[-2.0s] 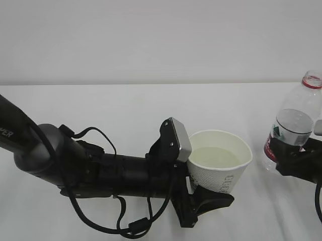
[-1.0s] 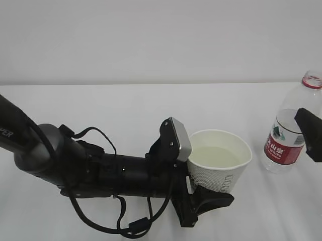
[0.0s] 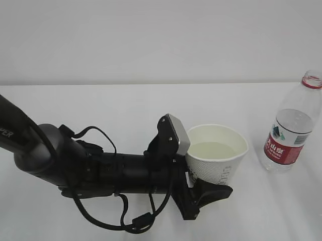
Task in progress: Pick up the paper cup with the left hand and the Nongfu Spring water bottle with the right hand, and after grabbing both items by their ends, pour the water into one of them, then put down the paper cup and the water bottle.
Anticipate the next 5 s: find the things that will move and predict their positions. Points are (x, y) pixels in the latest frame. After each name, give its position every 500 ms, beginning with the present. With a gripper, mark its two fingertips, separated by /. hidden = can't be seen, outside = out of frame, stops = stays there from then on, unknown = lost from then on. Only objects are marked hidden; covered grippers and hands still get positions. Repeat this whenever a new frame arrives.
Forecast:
white paper cup: (215, 159) (207, 139) (195, 123) (168, 105) (133, 90) (100, 80) (73, 81) (63, 89) (62, 97) (62, 106) (62, 110)
robot's left gripper: (214, 167)/(227, 190) (209, 148)/(226, 164) (200, 134)/(217, 148) (171, 116)/(188, 126) (140, 103)/(156, 109) (104, 93)/(120, 96) (78, 97)/(95, 99) (70, 102)/(87, 103) (69, 111)/(86, 112) (67, 121)/(85, 123) (67, 123)/(84, 124)

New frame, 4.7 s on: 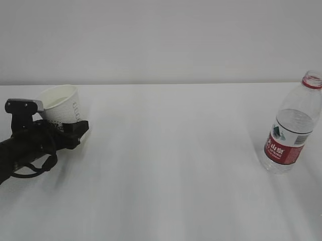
white paper cup: (61, 109) (63, 111) (64, 113) (65, 114) (66, 115) (66, 115) (64, 120) (65, 123) (66, 124) (68, 125) (70, 127)
robot's left gripper: (67, 123)/(84, 124) (67, 123)/(84, 124) (66, 123)/(87, 124) (67, 123)/(87, 124) (68, 123)/(88, 125) (68, 123)/(88, 125) (67, 127)/(88, 130) (67, 129)/(89, 131) (69, 129)/(90, 132) (72, 130)/(94, 134) (74, 129)/(96, 132)

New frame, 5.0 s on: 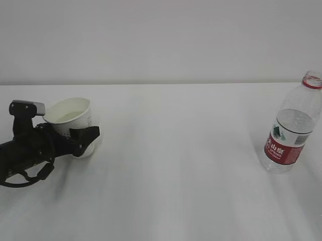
white paper cup: (70, 127) (66, 135) (65, 137) (66, 138) (70, 141) (68, 139) (66, 137) (60, 131) (58, 127) (59, 129) (61, 130)
robot's left gripper: (74, 128)/(96, 131) (70, 139)/(92, 141) (69, 139)/(91, 142) (67, 139)/(90, 142) (75, 142)/(97, 150) (76, 143)/(95, 150) (68, 139)/(89, 144) (59, 131)/(82, 136) (58, 124)/(80, 128) (58, 128)/(80, 132) (60, 130)/(85, 136)

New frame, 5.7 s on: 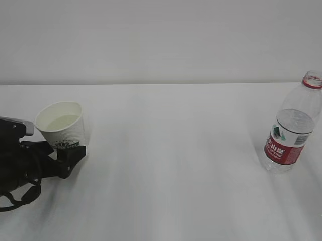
robot's left gripper: (58, 146)/(82, 150) (57, 151)/(82, 156) (51, 148)/(76, 153) (44, 158)/(69, 163) (35, 163)/(59, 168) (33, 149)/(56, 153) (26, 137)/(50, 140) (19, 96)/(44, 99) (6, 89)/(34, 93) outside/(4, 91) outside

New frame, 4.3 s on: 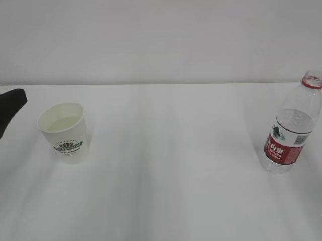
robot's left gripper: outside/(21, 95) outside outside outside stops

